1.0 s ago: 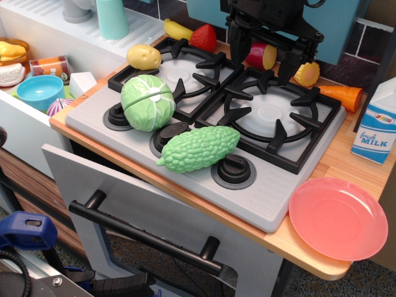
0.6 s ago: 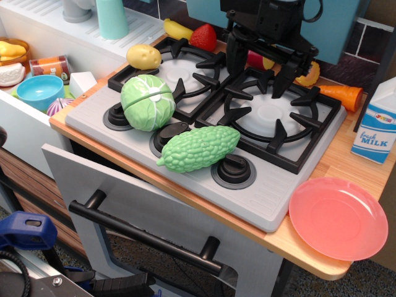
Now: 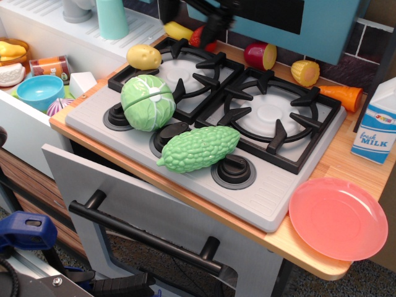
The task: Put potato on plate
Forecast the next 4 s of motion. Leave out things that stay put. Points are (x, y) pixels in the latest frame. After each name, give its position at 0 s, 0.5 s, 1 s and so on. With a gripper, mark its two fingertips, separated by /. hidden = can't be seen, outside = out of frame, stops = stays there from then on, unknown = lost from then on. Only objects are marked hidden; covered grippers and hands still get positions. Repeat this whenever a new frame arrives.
yellow toy potato: (144, 57) (144, 57) (144, 57) (141, 56) (136, 56) (132, 53) (130, 45) (200, 38) (283, 85)
black robot gripper: (166, 23)/(204, 48) (132, 15)/(166, 39) (130, 16)/(161, 37) (122, 36)/(152, 56) (117, 46)/(146, 66) (121, 55)/(145, 67) (119, 47)/(142, 61) (186, 42)/(217, 56) (260, 93)/(304, 104)

